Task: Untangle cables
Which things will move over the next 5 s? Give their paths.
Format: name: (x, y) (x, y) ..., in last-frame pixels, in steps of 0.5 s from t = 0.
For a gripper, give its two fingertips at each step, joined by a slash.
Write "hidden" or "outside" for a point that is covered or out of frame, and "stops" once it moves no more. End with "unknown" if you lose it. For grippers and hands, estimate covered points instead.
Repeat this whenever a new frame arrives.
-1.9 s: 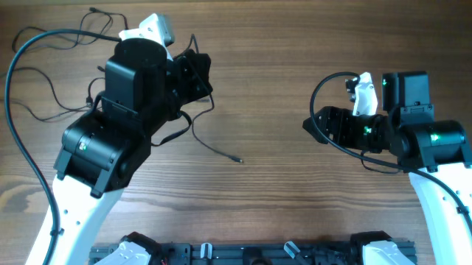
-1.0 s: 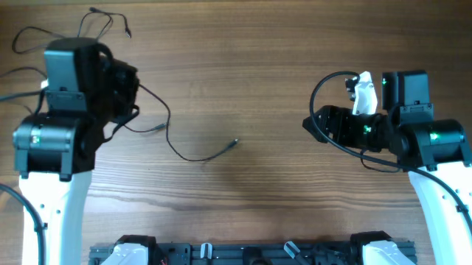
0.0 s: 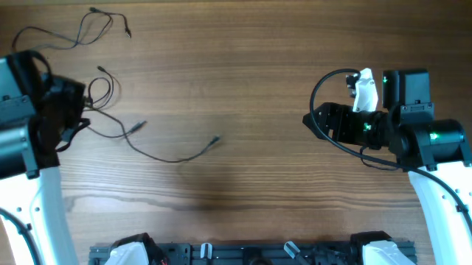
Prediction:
thicker black USB cable: (133, 131) (139, 116) (147, 120) (147, 126) (133, 135) (119, 144) (113, 147) stops
robot's left gripper: (72, 96)/(72, 96) (125, 73)/(125, 73) (151, 81)/(151, 81) (123, 100)/(123, 100) (76, 106)/(78, 104) (50, 115)/(50, 115) (33, 137)/(45, 120) (16, 164)/(32, 141) (43, 173)/(63, 151) (37, 175)/(52, 157) (41, 170)/(54, 155)
robot's right gripper: (305, 119)/(331, 124) (305, 116)/(331, 120) (305, 116)/(331, 121) (305, 116)/(331, 120) (303, 115)/(329, 120) (302, 115)/(328, 121) (302, 114)/(328, 120) (302, 114)/(328, 118) (301, 113)/(328, 116) stops

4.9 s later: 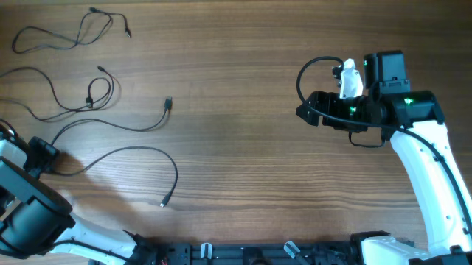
thicker black USB cable: (113, 147) (111, 144) (96, 145) (81, 146) (75, 146) (75, 146) (75, 146) (71, 147) (62, 149) (54, 145) (49, 143)
robot's left gripper: (40, 171)/(54, 155) (47, 161)/(48, 161) (34, 175)/(34, 175) outside outside (7, 176)/(26, 163) (6, 184)/(21, 171) (12, 173)/(12, 173) outside outside outside

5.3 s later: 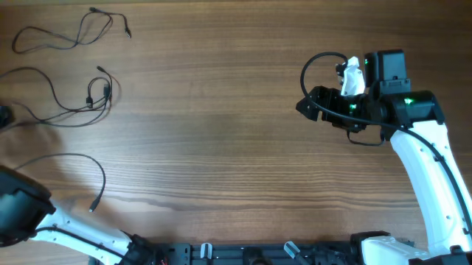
thicker black USB cable: (49, 143) (49, 143) (49, 143) (49, 143) (49, 143) (49, 143) (49, 143) (50, 147) (51, 150) (52, 154) (53, 156)
robot's left gripper: outside/(14, 107) (78, 96)/(96, 73) (100, 124)/(107, 99) (76, 138)/(79, 107) (82, 147)/(80, 122) (88, 139)/(88, 120) (85, 141)/(84, 121) (86, 139)/(86, 129) (86, 143)/(86, 143) (91, 144)/(91, 144) (78, 156)/(78, 156)

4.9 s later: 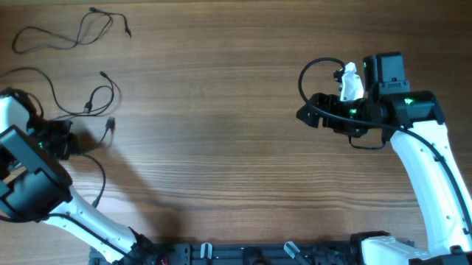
robot's left gripper: (81, 153)/(81, 153) (74, 161)/(77, 150) (43, 132)/(44, 123) (37, 130)/(37, 130) (36, 122)/(36, 122) (42, 128)/(42, 128) (32, 140)/(32, 140) (46, 118)/(46, 118) (101, 125)/(101, 125) (109, 147)/(109, 147) (101, 158)/(101, 158)

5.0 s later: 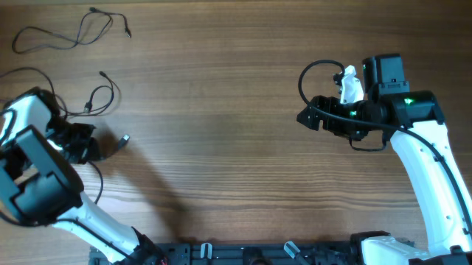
robot's left gripper: (101, 158)/(101, 158) (95, 131)/(95, 129) (124, 135)/(150, 111) (132, 156)/(170, 150) (123, 167)/(164, 164) stops
robot's right gripper: (299, 118)/(326, 126) (299, 120)/(325, 128) (299, 125)/(326, 133) (334, 166)/(372, 165) (359, 176)/(399, 181) (365, 169)/(395, 186) (366, 172)/(395, 191) (355, 147)/(397, 146) (343, 141)/(387, 134) (336, 135)/(378, 127) (329, 139)/(369, 132)

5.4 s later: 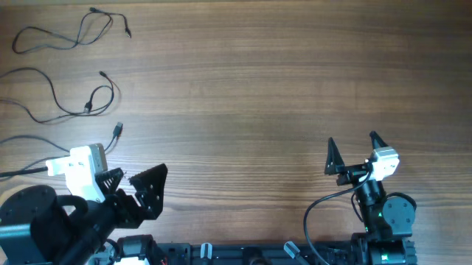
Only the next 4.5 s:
robot's left gripper: (122, 167)/(163, 164) (122, 167)/(163, 164) (122, 167)/(163, 164) (122, 167)/(163, 164) (122, 167)/(163, 164) (122, 167)/(163, 164) (122, 167)/(163, 163) (131, 151)/(171, 156) (138, 152)/(176, 157) (140, 140)/(177, 147)

